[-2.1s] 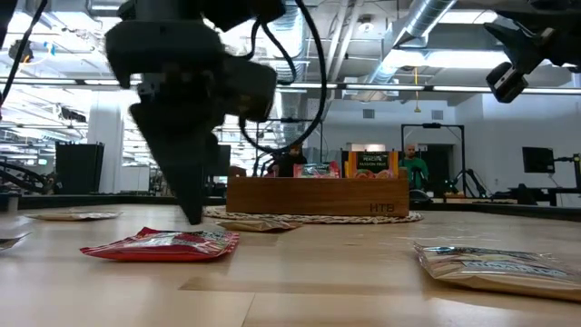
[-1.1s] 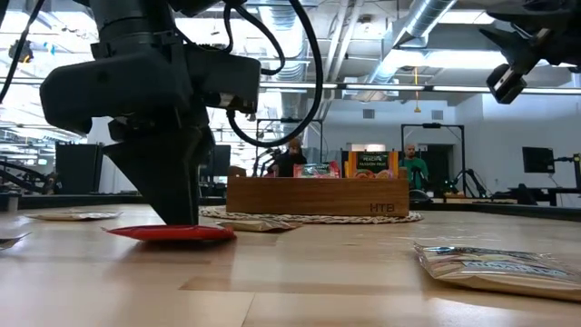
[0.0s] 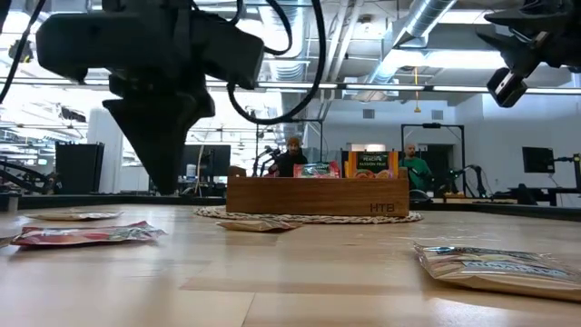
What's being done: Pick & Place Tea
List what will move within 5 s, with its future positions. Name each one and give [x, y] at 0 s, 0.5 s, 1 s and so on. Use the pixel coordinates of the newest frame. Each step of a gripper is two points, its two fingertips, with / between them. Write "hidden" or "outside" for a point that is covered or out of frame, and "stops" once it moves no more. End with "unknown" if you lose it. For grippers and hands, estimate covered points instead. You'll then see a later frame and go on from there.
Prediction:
red strawberry tea packet: [87, 235] [87, 235] [87, 235] [87, 235] [87, 233] [148, 227] [190, 172] [253, 111] [324, 53] [335, 46] [330, 53]
robot's left gripper: [166, 195]/[166, 195] [103, 178]/[97, 176] [128, 180]/[87, 175] [153, 194]/[112, 196] [148, 259]/[105, 267] [168, 256]/[158, 259] [205, 193]/[205, 193] [300, 31]/[300, 31] [342, 35]/[342, 35] [334, 53]/[334, 53] [330, 57]/[330, 57]
robot's right gripper: [483, 21]/[476, 33] [483, 24]/[476, 36] [483, 24]/[476, 36] [483, 24]/[476, 35] [483, 24]/[476, 35] [483, 24]/[476, 35] [482, 24]/[476, 35] [474, 38]/[468, 50] [425, 16]/[417, 40] [364, 30]/[362, 49] [330, 49]/[331, 65]

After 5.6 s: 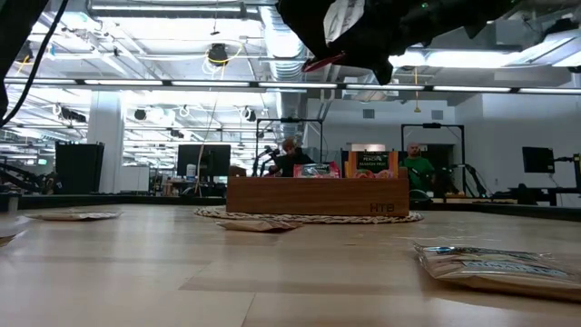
red strawberry tea packet: [324, 61] [326, 71] [328, 81] [331, 90] [328, 95] [323, 97] [318, 121] [312, 145] [311, 159] [313, 166] [313, 170]
robot's left gripper: [324, 61]/[324, 61] [325, 61]/[325, 61] [324, 61]/[324, 61] [297, 56]/[299, 63] [250, 59]/[254, 63] outside outside outside outside stops
robot's right gripper: [329, 47]/[330, 59] [330, 52]/[330, 53] [332, 59]/[332, 59] [336, 73]/[336, 73] [336, 82]/[336, 82] [329, 89]/[329, 89] [318, 126]/[318, 126] [322, 133]/[322, 133] [320, 145]/[320, 145] [323, 148]/[323, 148] [320, 144]/[324, 148]

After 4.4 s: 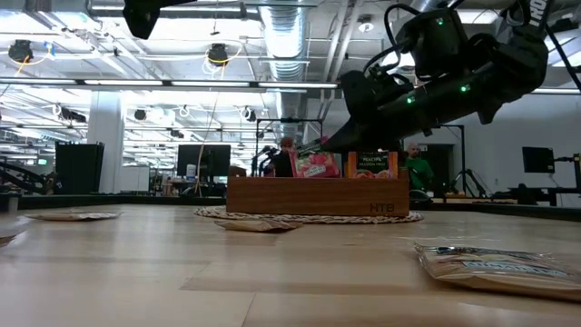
robot's left gripper: outside outside outside [205, 14]/outside [206, 15]/outside [207, 15]/outside [179, 27]/[174, 2] [169, 41]/[163, 16] stops
robot's right gripper: [323, 148]/[323, 148] [321, 144]/[324, 147] [322, 107]/[327, 112] [312, 140]/[315, 141] [322, 158]/[325, 158] [327, 134]/[330, 134] [458, 54]/[454, 62] outside outside outside outside

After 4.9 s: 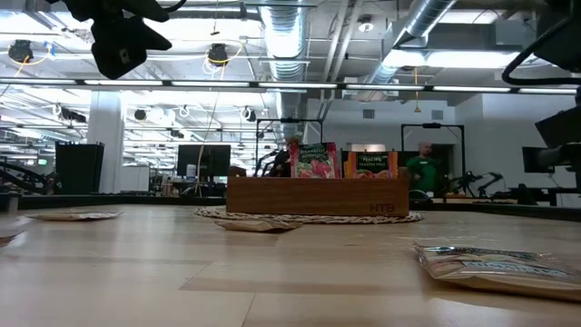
tan tea packet: hidden hidden hidden hidden hidden [304, 23] [283, 13] [262, 4] stops
robot's left gripper: [171, 42]/[167, 17] [173, 42]/[170, 18] [175, 39]/[172, 14] [188, 26]/outside outside outside outside outside outside outside outside
robot's right gripper: outside outside outside [543, 120]/[543, 120] [405, 33]/[405, 33] [304, 15]/[304, 15] outside outside outside stops

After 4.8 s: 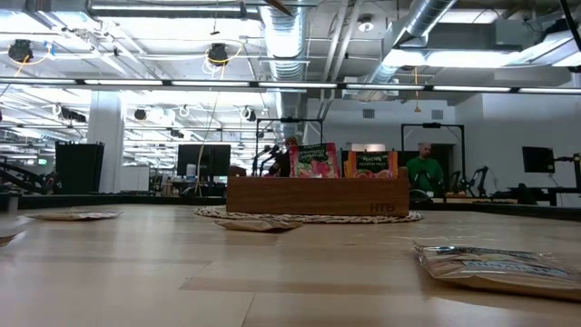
tan tea packet: [273, 1] [261, 4] [267, 1] [270, 0] [255, 7] [250, 27] [261, 55] [269, 87] [268, 136] [266, 150] [268, 161]
robot's left gripper: outside outside outside outside outside [226, 7]/[226, 7] [243, 30]/[243, 30] [262, 76]/[262, 76] [262, 119]/[262, 119] [262, 131]/[262, 131] [262, 143]/[262, 143]
robot's right gripper: outside outside outside outside [269, 4]/[269, 1] [287, 17]/[284, 2] [389, 67]/[381, 60] [414, 20]/[412, 23] [445, 4]/[444, 13] [453, 0]/[451, 12] outside/[444, 6]

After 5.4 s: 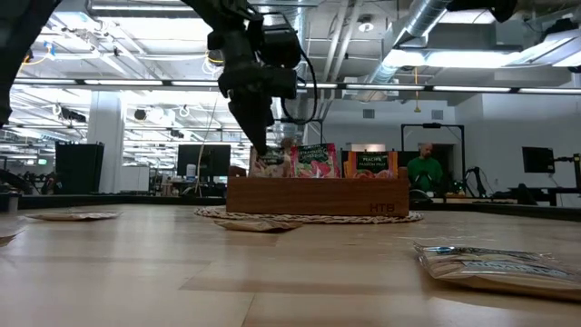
robot's left gripper: [264, 153]/[264, 153] [263, 166]/[263, 166] [265, 166]/[265, 166] [263, 167]/[263, 167] [262, 163]/[261, 162] [263, 121]/[262, 117] [229, 56]/[229, 41] [128, 129]/[128, 120] [107, 179]/[105, 176] [112, 184]/[104, 183] [108, 186]/[100, 186]
robot's right gripper: outside/[446, 8] [459, 11]/[457, 21] [465, 43]/[463, 55] [470, 72]/[470, 83] [469, 73]/[469, 84] [475, 56]/[473, 68] [482, 58]/[476, 73] [480, 65]/[475, 79] stops

